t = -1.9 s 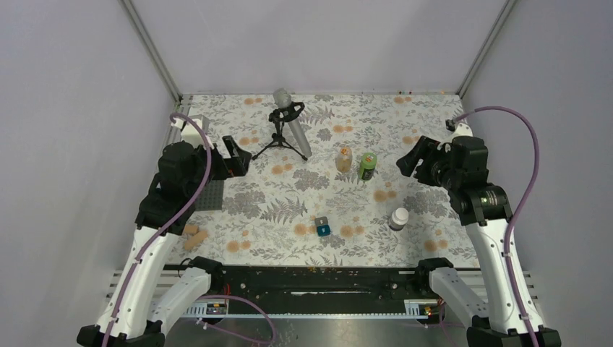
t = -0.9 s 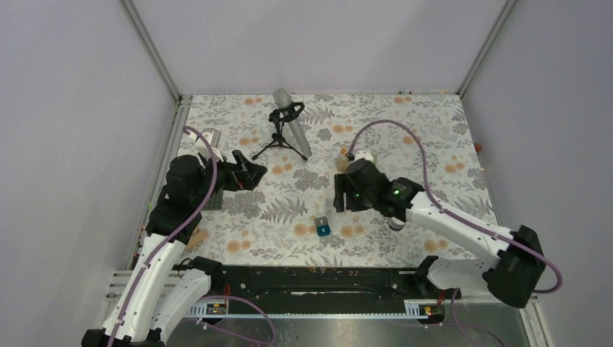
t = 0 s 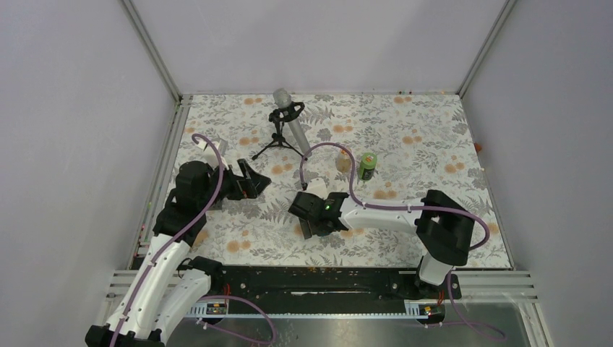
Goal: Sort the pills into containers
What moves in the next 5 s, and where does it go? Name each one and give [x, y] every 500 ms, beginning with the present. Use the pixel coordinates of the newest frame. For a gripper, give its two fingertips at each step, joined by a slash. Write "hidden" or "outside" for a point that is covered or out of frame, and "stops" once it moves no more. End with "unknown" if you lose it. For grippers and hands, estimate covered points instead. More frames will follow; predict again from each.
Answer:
robot's left gripper: [248, 179]/[269, 178] [249, 183]/[270, 181] [249, 183]/[270, 181] [249, 185]/[270, 183] [257, 197]/[276, 192] [270, 202]/[282, 195] [279, 204]/[287, 197] [283, 204]/[287, 199] stops
robot's right gripper: [311, 230]/[331, 224] [314, 233]/[333, 229] [312, 232]/[331, 229] [319, 230]/[331, 230] [313, 230]/[325, 228] [294, 224]/[304, 218] [285, 218]/[295, 211] [282, 214]/[293, 209] [282, 215]/[293, 211] [289, 205]/[305, 201] [299, 205]/[310, 202]

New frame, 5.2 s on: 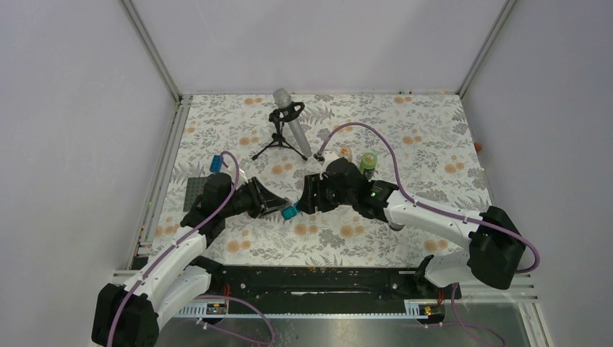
teal and grey pill box: [288, 210] [290, 208] [298, 208] [311, 211] [318, 210] [322, 208] [322, 208] [322, 208] [322, 208] [322, 208] hidden
white pill bottle: [398, 220] [398, 220] [398, 220] [398, 220] [398, 220] [398, 220] [398, 220] [398, 219] [386, 216] [340, 200] [329, 204]
white bottle cap: hidden hidden [400, 215] [400, 215] [400, 215] [400, 215] [400, 215] hidden hidden [348, 196] [337, 201]
robot's left gripper: [285, 204]/[287, 202] [284, 202]/[287, 199] [268, 208]/[284, 198] [260, 210]/[279, 201] [259, 208]/[279, 200] [257, 204]/[277, 198] [256, 202]/[276, 197] [257, 202]/[277, 197] [262, 200]/[282, 198] [301, 185]/[316, 198] [318, 191]/[325, 211]
robot's right gripper: [297, 206]/[311, 203] [297, 203]/[297, 203] [307, 205]/[307, 205] [322, 207]/[322, 207] [319, 204]/[336, 198] [355, 180]/[379, 179] [388, 207]/[415, 214] [393, 210]/[410, 217] [386, 209]/[397, 213] [343, 189]/[352, 191] [328, 198]/[334, 196]

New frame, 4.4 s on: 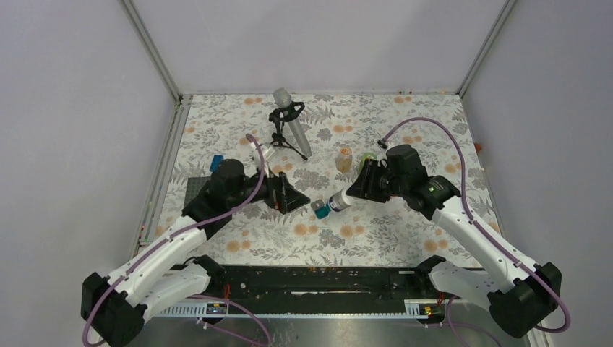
white pill bottle: [341, 199] [331, 204] [320, 208] [319, 200] [318, 190] [317, 186] [315, 190] [315, 198] [310, 187] [309, 186] [311, 200]
white bottle cap: [350, 196] [338, 201] [327, 206] [325, 197] [324, 187] [322, 183] [321, 186] [320, 192] [315, 182] [313, 181] [315, 196]
robot's left gripper: [294, 188]/[309, 198] [317, 188]/[325, 208] [321, 204]/[323, 221] [324, 205]/[326, 214] [321, 189]/[327, 197] [321, 188]/[327, 195] [320, 192]/[324, 201] [321, 200]/[322, 212] [314, 184]/[320, 194] [312, 185]/[319, 195] [315, 210]/[315, 223]
robot's right gripper: [348, 193]/[357, 194] [329, 196]/[335, 195] [329, 202]/[333, 199] [324, 191]/[335, 186] [320, 175]/[331, 177] [320, 172]/[329, 174] [316, 179]/[322, 176] [313, 192]/[323, 176] [304, 171]/[321, 169] [309, 172]/[317, 171] [314, 203]/[317, 195]

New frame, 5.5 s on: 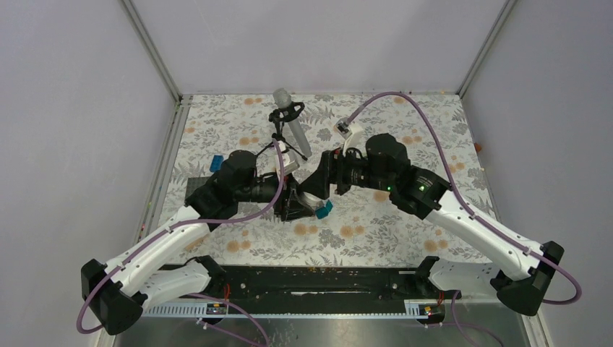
white pill bottle: [309, 199] [308, 195] [312, 206] [313, 206] [315, 206] [317, 202] [315, 195] [315, 188] [315, 187] [315, 200] [313, 212]
white bottle cap: [313, 196] [312, 190] [315, 203] [317, 203] [320, 202] [322, 198] [320, 191] [321, 183] [321, 182] [322, 194] [329, 189]
robot's left gripper: [312, 199]/[316, 211] [311, 193]/[316, 204] [316, 210]/[315, 223] [317, 208]/[316, 222] [319, 211]/[316, 225] [321, 208]/[318, 222] [321, 195]/[322, 207] [319, 187]/[323, 199] [319, 187]/[323, 198] [319, 200]/[319, 214] [315, 216]/[312, 229]
robot's right gripper: [300, 185]/[316, 177] [306, 181]/[315, 179] [312, 203]/[316, 194] [313, 201]/[317, 192] [315, 205]/[316, 194] [320, 202]/[319, 190] [314, 182]/[323, 167] [316, 173]/[328, 166] [318, 172]/[324, 169] [322, 191]/[325, 184] [325, 192]/[326, 182]

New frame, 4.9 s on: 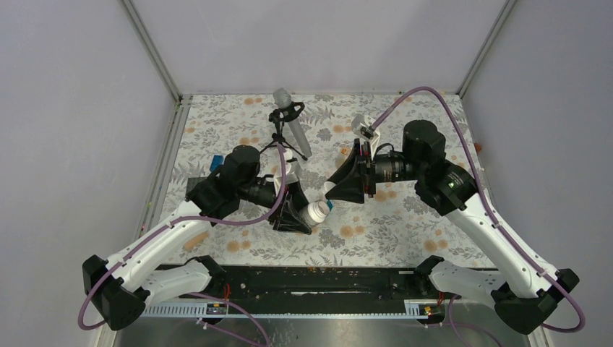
white pill bottle: [314, 214] [308, 200] [312, 197] [316, 198] [320, 197] hidden hidden hidden hidden [298, 195] [301, 190]
robot's left gripper: [315, 216]/[312, 229] [305, 198]/[308, 212] [302, 201]/[307, 214] [299, 209]/[304, 222] [301, 208]/[305, 221] [301, 209]/[305, 222] [301, 207]/[305, 220] [301, 205]/[303, 219] [298, 203]/[303, 216] [292, 196]/[301, 209] [302, 187]/[311, 200]
robot's right gripper: [326, 194]/[326, 183] [347, 178]/[357, 175] [373, 205]/[384, 207] [372, 211]/[385, 214] [366, 210]/[387, 215] [365, 208]/[387, 213] [366, 210]/[387, 216] [366, 209]/[386, 215] [365, 210]/[385, 216] [364, 211]/[382, 215] [370, 211]/[385, 214]

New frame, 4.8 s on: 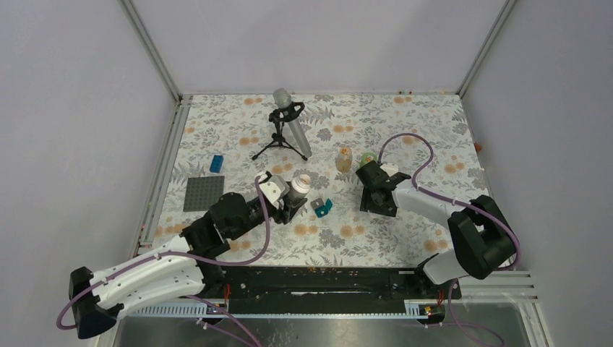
white pill bottle: [299, 189] [306, 194] [307, 194] [309, 197] [315, 203] [316, 208] [316, 210] [316, 212] [315, 215] [314, 212] [313, 207]
white bottle cap: hidden hidden hidden hidden [334, 189] [330, 200] [326, 205] [324, 210] [322, 214] [320, 210] [318, 203]
robot's left gripper: [296, 185]/[306, 198] [305, 189]/[314, 202] [306, 190]/[315, 203] [308, 192]/[317, 205] [313, 200]/[320, 214] [317, 203]/[323, 218] [318, 207]/[323, 222] [319, 210]/[324, 224] [319, 213]/[323, 227] [315, 210]/[321, 225] [311, 200]/[318, 214]
robot's right gripper: [368, 209]/[385, 213] [371, 213]/[386, 215] [369, 211]/[384, 213] [369, 208]/[380, 210] [338, 185]/[346, 183] [329, 202]/[334, 197] [327, 205]/[333, 200] [328, 209]/[333, 203] [327, 213]/[332, 206] [324, 212]/[329, 205] [316, 199]/[325, 195]

